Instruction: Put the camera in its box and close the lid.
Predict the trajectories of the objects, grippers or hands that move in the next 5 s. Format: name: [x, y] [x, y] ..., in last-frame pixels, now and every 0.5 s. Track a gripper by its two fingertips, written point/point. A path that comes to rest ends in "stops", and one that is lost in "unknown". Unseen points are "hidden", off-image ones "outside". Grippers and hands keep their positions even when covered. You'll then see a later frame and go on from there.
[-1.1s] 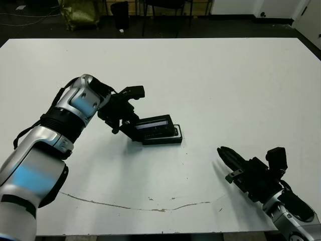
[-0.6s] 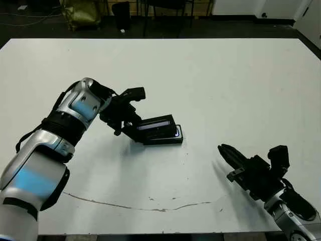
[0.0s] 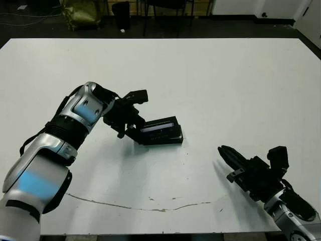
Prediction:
black box lid with window: [159, 129] [159, 129] [161, 130] [163, 131] stops
left gripper: [147, 144]/[145, 127] [149, 145]/[146, 127] [152, 145]/[149, 127] [154, 146]/[151, 127] [155, 146]/[152, 127] [155, 147]/[153, 127] [157, 149]/[157, 125] [160, 152]/[162, 122] [164, 153]/[167, 120] [172, 150]/[170, 120] [179, 148]/[173, 118]
right gripper: [218, 148]/[222, 146] [219, 148]/[223, 146] [221, 149]/[225, 147] [221, 150]/[225, 148] [221, 151]/[225, 149] [221, 152]/[225, 150] stops

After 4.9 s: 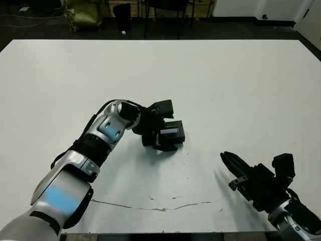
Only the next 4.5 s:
left gripper: [178, 149]/[174, 118] [181, 144]/[170, 116] [180, 142]/[168, 116] [178, 140]/[165, 116] [178, 137]/[163, 113] [175, 122]/[155, 98] [141, 103]/[117, 87] [102, 112]/[88, 108] [93, 124]/[88, 124] [90, 125]/[85, 125]
right gripper: [220, 154]/[224, 152] [220, 154]/[224, 152] [219, 153]/[223, 151] [219, 153]/[223, 151] [218, 152]/[222, 150] [217, 151]/[221, 149] [216, 146]/[220, 144] [211, 127]/[215, 125] [190, 114]/[195, 112] [196, 133]/[200, 131]

